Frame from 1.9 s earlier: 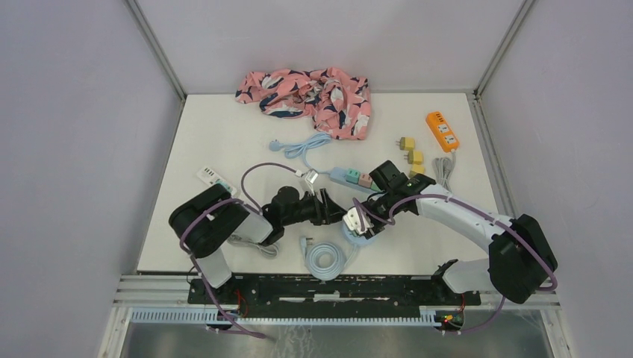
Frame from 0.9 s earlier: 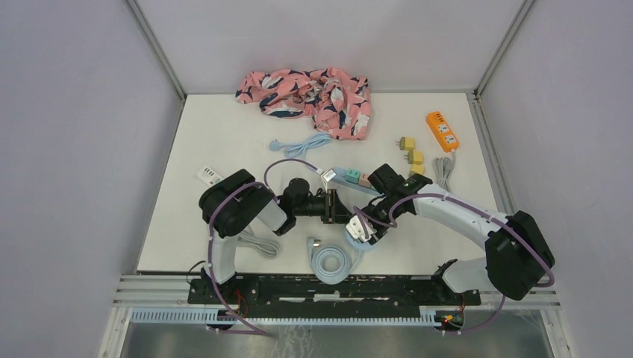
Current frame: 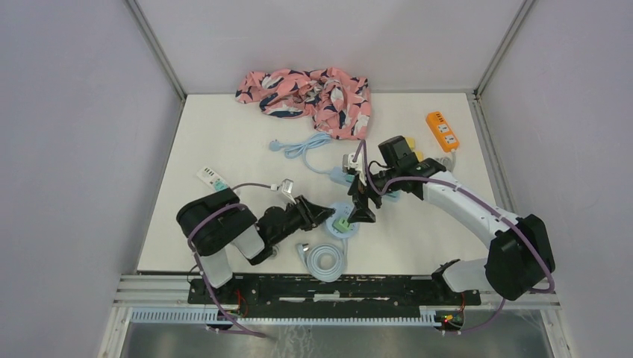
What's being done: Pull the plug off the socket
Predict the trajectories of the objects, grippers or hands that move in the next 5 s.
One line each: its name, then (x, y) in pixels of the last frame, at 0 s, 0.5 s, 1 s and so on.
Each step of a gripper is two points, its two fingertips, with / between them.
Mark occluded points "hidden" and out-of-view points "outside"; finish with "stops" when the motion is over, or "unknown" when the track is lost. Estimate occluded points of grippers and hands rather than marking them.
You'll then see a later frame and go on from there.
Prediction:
green plug: (341, 225) (340, 224) (340, 221) (344, 214) (348, 212) (347, 214) (345, 216) (343, 218) stops
robot's left gripper: (330, 211)/(334, 210) (330, 209)/(334, 207) (327, 207)/(332, 205) (326, 201)/(335, 197) (341, 206)/(348, 204) (341, 207)/(346, 206) (338, 209)/(343, 208) (336, 213)/(340, 211) stops
robot's right gripper: (347, 220)/(348, 195) (345, 224)/(349, 202) (341, 225)/(343, 216) (347, 216)/(348, 210) (354, 214)/(354, 207) (353, 216)/(352, 209) (348, 217)/(348, 210) (345, 221)/(344, 214) stops

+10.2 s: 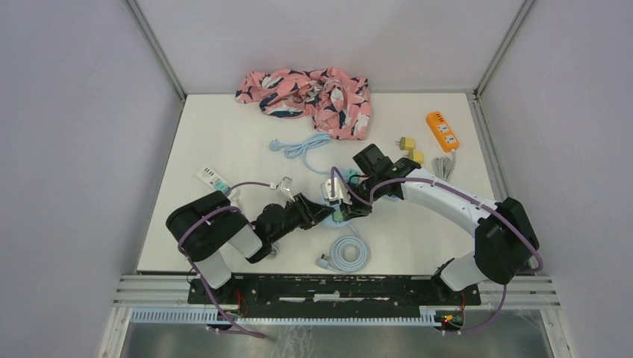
round light-blue socket: (335, 213) (336, 212) (336, 210) (336, 209) (334, 208) (325, 208) (323, 208) (324, 208) (327, 208) (335, 212) (347, 213)
green plug: (338, 216) (339, 214) (340, 214) (341, 213) (344, 214) (354, 220) (392, 177) (407, 171) (404, 180) (404, 180) hidden
robot's left gripper: (328, 209)/(332, 207) (329, 208)/(333, 206) (330, 208)/(334, 206) (330, 207)/(334, 206) (329, 207)/(333, 205) (318, 207)/(322, 205) (317, 209)/(322, 207) (318, 209)/(322, 208) (319, 209)/(324, 208) (329, 211)/(333, 214) (341, 210)/(344, 217)
robot's right gripper: (345, 217)/(342, 211) (346, 216)/(344, 209) (347, 216)/(345, 209) (348, 215)/(345, 208) (345, 217)/(343, 210) (359, 220)/(357, 214) (391, 174)/(394, 169) (405, 169)/(410, 169) (401, 167)/(421, 167) (381, 195)/(386, 172) (367, 219)/(363, 195)

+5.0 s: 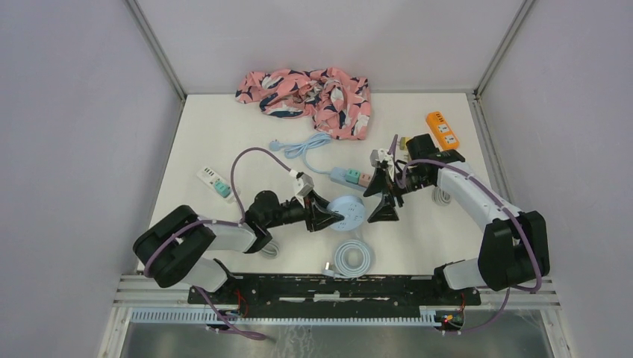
round light-blue socket: (347, 213) (348, 213) (366, 204) (395, 189) (424, 149) (431, 146) (429, 138) (411, 132) (404, 135) stops
yellow plug: (407, 143) hidden hidden (407, 143) (407, 143) (407, 143) (405, 143) (392, 143) (385, 145) stops
yellow plug: hidden hidden hidden (415, 156) (415, 156) (412, 156) (410, 154) (404, 152) (402, 153) (402, 153) hidden
yellow plug: hidden hidden hidden hidden (418, 170) (418, 170) (414, 166) (401, 163) stops
robot's left gripper: (341, 210)/(344, 217) (344, 209)/(346, 217) (318, 186)/(332, 206) (293, 192)/(311, 207) (287, 195)/(305, 209) (285, 194)/(303, 208) (286, 196)/(305, 209) (286, 196)/(305, 209) (287, 196)/(306, 209) (294, 197)/(310, 209) (302, 200)/(315, 211)
robot's right gripper: (367, 219)/(363, 196) (358, 211)/(357, 205) (367, 208)/(365, 201) (404, 188)/(406, 182) (432, 148)/(436, 143) (437, 143)/(444, 141) (432, 133)/(439, 132) (414, 129)/(418, 129) (419, 140)/(434, 138) (415, 130)/(431, 119) (394, 150)/(406, 133)

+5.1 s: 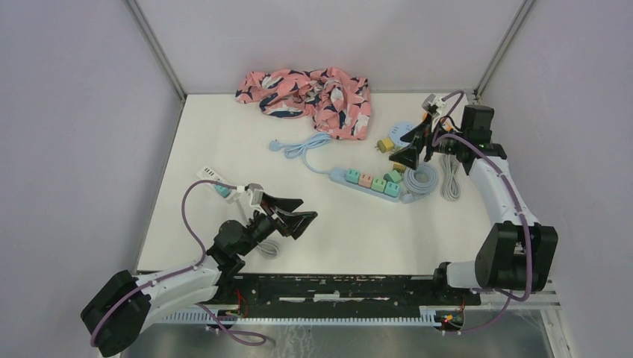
long blue power strip with coloured plugs: (366, 184) (366, 184) (366, 184) (366, 184) (366, 184) (365, 185) (360, 199) (350, 227) stops
robot's left gripper: (303, 200)/(316, 211) (306, 201)/(319, 211) (301, 198)/(318, 206) (283, 189)/(307, 194) (279, 193)/(304, 198) (279, 195)/(304, 200) (286, 198)/(308, 208) (300, 206)/(315, 226) (308, 214)/(321, 238) (317, 226)/(328, 252) (330, 223)/(340, 247)
robot's right gripper: (390, 156)/(400, 138) (380, 166)/(393, 146) (380, 172)/(393, 151) (375, 182)/(386, 161) (372, 190)/(381, 168) (366, 190)/(370, 177) (361, 200)/(360, 192) (356, 233)/(351, 226) (364, 231)/(350, 206) (369, 228)/(355, 201) (372, 229)/(359, 204)

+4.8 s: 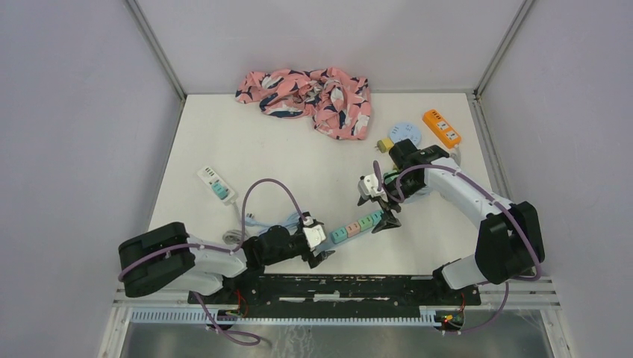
robot's left gripper: (324, 224)/(334, 250) (335, 224)/(344, 246) (341, 225)/(349, 246) (342, 228)/(347, 241) (342, 228)/(347, 241) (341, 228)/(346, 241) (339, 229)/(344, 242) (339, 229)/(344, 242) (340, 230)/(345, 244) (347, 224)/(356, 246) (349, 227)/(356, 246)
robot's right gripper: (371, 231)/(358, 205) (373, 227)/(361, 203) (378, 227)/(367, 205) (378, 225)/(369, 207) (377, 219)/(374, 214) (375, 221)/(372, 215) stops

